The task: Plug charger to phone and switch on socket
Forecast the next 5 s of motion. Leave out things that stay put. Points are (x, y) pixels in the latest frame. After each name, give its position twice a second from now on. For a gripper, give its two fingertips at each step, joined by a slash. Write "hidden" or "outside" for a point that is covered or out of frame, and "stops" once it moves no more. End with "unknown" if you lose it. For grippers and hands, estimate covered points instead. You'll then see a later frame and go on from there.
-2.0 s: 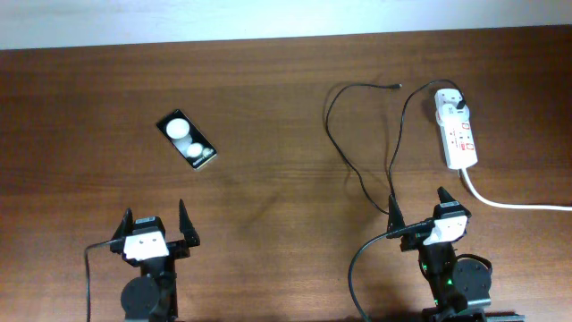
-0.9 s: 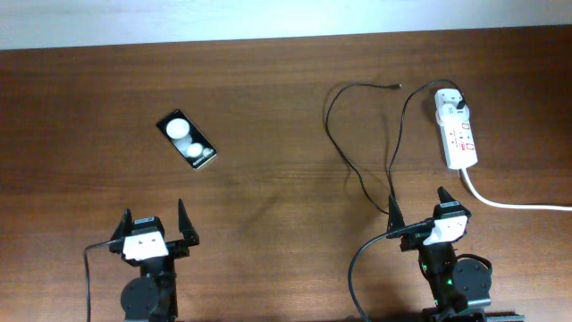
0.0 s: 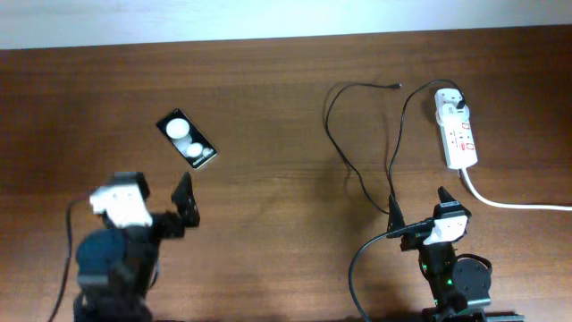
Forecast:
black Galaxy phone: (187, 139) (187, 139) (187, 139) (187, 139) (193, 143) (196, 144) (188, 126) (205, 112) (253, 157) (279, 151) (284, 147)
robot's left gripper: (134, 180)/(185, 175) (171, 147)/(214, 136) (169, 128)/(203, 101) (172, 153)/(201, 128) (177, 152)/(200, 135) (187, 154)/(213, 142) (172, 127)/(202, 115) (190, 101)/(226, 90) (253, 161)/(282, 149) (273, 159)/(290, 132) (279, 155)/(292, 126)

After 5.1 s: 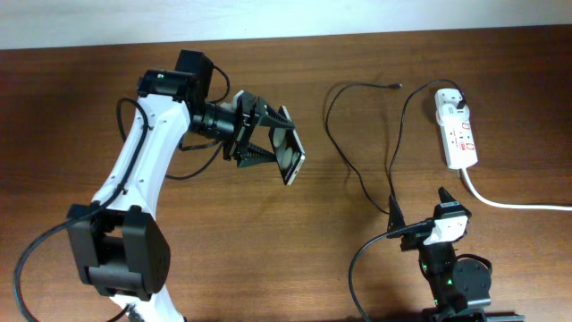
black Galaxy phone: (285, 146) (285, 146) (283, 145) (282, 145) (282, 146) (282, 146) (281, 146) (279, 150) (290, 154) (291, 164) (283, 175)
robot's left gripper: (279, 154)/(292, 126) (278, 155)/(292, 126) (274, 153)/(289, 126) (273, 154)/(289, 127) (273, 154)/(289, 127) (272, 154)/(288, 128) (271, 154)/(288, 128) (270, 154)/(287, 128) (250, 160)/(277, 128) (119, 264)/(164, 228) (232, 224)/(231, 193)
robot's right gripper: (393, 197)/(439, 189) (393, 197)/(439, 189) (365, 215)/(387, 203) (360, 204)/(388, 191) (342, 187)/(371, 174) (276, 166)/(312, 160) (274, 155)/(291, 155) (281, 157)/(285, 157) (296, 161)/(296, 161) (299, 173)/(299, 173) (295, 177)/(296, 177)

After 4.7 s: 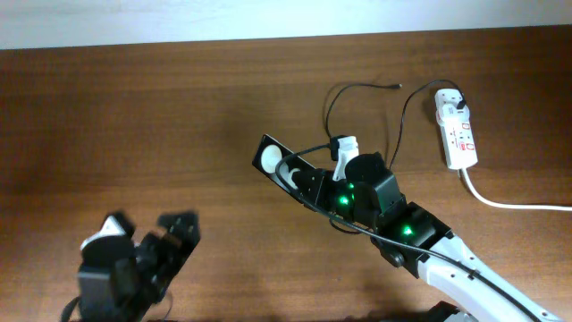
black Galaxy phone: (286, 170) (280, 178) (274, 184) (268, 189) (261, 193) (261, 180) (262, 184) (259, 203) stops
black charger cable: (387, 137) (387, 137) (387, 137) (387, 137) (387, 137) (387, 137) (387, 137) (387, 137) (387, 137) (387, 137) (395, 151)
robot's left gripper: (170, 251)/(192, 213) (237, 215)/(231, 184) (261, 198)/(251, 171) (257, 191)/(252, 178) (256, 187)/(256, 186) (263, 184)/(262, 183) (254, 169)/(254, 168) (255, 203)/(255, 203) stops
robot's right gripper: (296, 176)/(297, 176) (290, 182)/(290, 183) (282, 194)/(282, 194) (270, 203)/(270, 203) (269, 199)/(271, 203) (283, 206)/(288, 216) (336, 214)/(362, 249) (370, 151)/(399, 181) (379, 76)/(402, 104) (363, 74)/(375, 98) (352, 108)/(353, 108)

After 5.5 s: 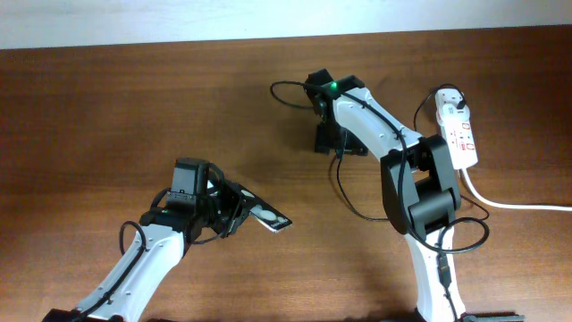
black Galaxy phone: (258, 207) (258, 207) (258, 207) (262, 199) (270, 177) (278, 157) (280, 160) (281, 163) stops
black charger cable: (409, 173) (409, 172) (411, 172) (413, 174) (414, 182) (416, 199) (408, 202) (399, 205) (395, 206) stops
robot's left gripper: (255, 204)/(256, 203) (255, 205)/(255, 204) (255, 205)/(256, 204) (255, 205)/(256, 204) (274, 168)/(274, 168) (281, 149)/(281, 148) (285, 156)/(285, 155) stops
robot's right gripper: (329, 150)/(359, 153) (347, 147)/(355, 150) (353, 142)/(360, 144) (349, 155)/(349, 155) (348, 163)/(348, 163) (364, 219)/(364, 218) (318, 232)/(319, 232) (320, 237)/(320, 237) (314, 234)/(314, 234) (313, 238)/(314, 238) (310, 233)/(310, 233)

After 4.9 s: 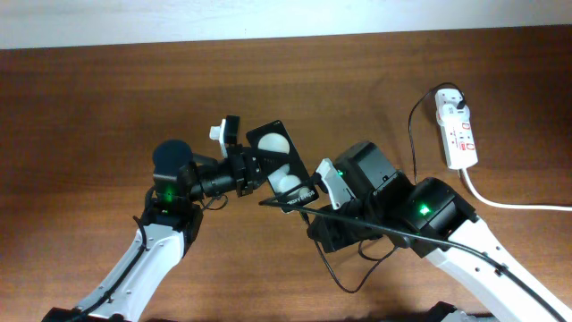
black Galaxy phone: (282, 166) (282, 166) (282, 166) (282, 167) (282, 169) (281, 167) (280, 162) (277, 163) (267, 165) (258, 162) (258, 163)
black charger cable: (393, 206) (393, 206) (393, 206) (393, 206) (393, 206) (393, 205) (391, 204) (390, 204) (384, 202) stops
robot's left gripper: (286, 158)/(286, 158) (286, 158)/(286, 158) (286, 158)/(286, 158) (286, 161)/(286, 161) (286, 162)/(286, 162) (285, 162)/(285, 161) (284, 156)/(284, 155) (284, 156)/(284, 156) (266, 156)/(266, 156) stops
robot's right gripper: (310, 234)/(311, 234) (313, 236)/(313, 236) (314, 233)/(314, 233) (315, 234)/(315, 234) (314, 236)/(314, 236) (312, 235)/(312, 235) (308, 230)/(309, 230) (310, 227)/(310, 227) (305, 207)/(322, 200) (294, 220)/(310, 211) (288, 218)/(304, 209)

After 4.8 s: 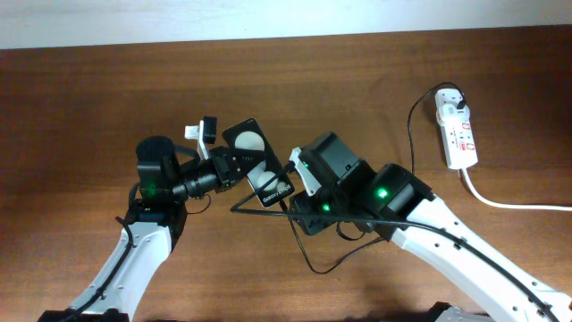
black Galaxy phone: (258, 163) (258, 163) (260, 166) (266, 173) (271, 158) (286, 109) (289, 119) (287, 153) (282, 171) stops
black charger cable: (382, 200) (382, 200) (382, 202) (382, 204) (385, 199) (389, 179) (388, 181) (382, 196) (381, 201) stops
robot's left gripper: (262, 156)/(262, 155) (262, 156)/(262, 155) (260, 159)/(260, 158) (273, 168)/(273, 168) (273, 157)/(273, 156) (289, 98)/(289, 98) (290, 115)/(290, 115) (292, 148)/(292, 148) (288, 167)/(295, 165) (273, 169)/(302, 162) (265, 168)/(297, 162)
robot's right gripper: (291, 215)/(307, 206) (280, 220)/(293, 212) (281, 216)/(281, 216) (284, 224)/(296, 217) (346, 212)/(373, 195) (381, 225)/(434, 193) (384, 223)/(438, 193) (352, 213)/(405, 185) (349, 214)/(400, 186) (349, 214)/(400, 186) (344, 218)/(394, 190)

